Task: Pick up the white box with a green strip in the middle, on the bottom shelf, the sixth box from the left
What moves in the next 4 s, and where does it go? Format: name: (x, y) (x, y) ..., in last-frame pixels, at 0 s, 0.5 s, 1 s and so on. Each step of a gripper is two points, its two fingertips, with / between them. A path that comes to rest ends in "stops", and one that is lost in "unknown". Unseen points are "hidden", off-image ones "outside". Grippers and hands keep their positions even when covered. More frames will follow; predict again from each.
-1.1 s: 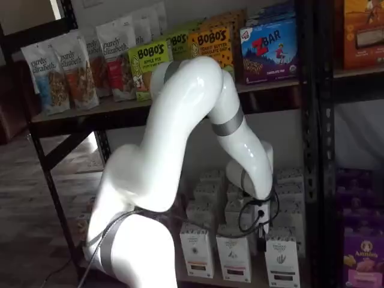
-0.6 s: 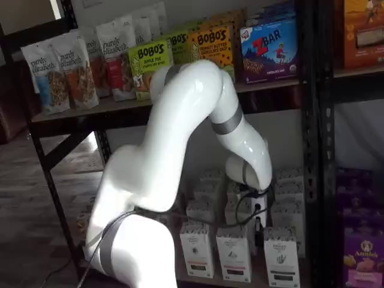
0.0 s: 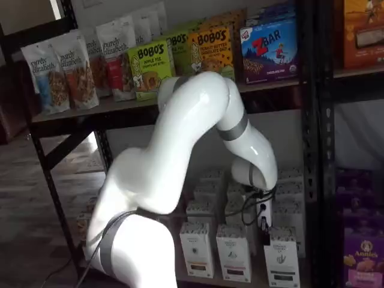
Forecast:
white box with green strip: (282, 258) (282, 258) (282, 258) (282, 258) (282, 258) (278, 260) (272, 262) (254, 267) (239, 265)
gripper: (266, 242)/(267, 222) (267, 246)/(268, 226) (271, 249)/(271, 229) (272, 249)/(273, 231) (273, 247)/(274, 233) (272, 246)/(272, 235) (263, 251)/(264, 239) (243, 255)/(245, 242) (228, 252)/(230, 239)

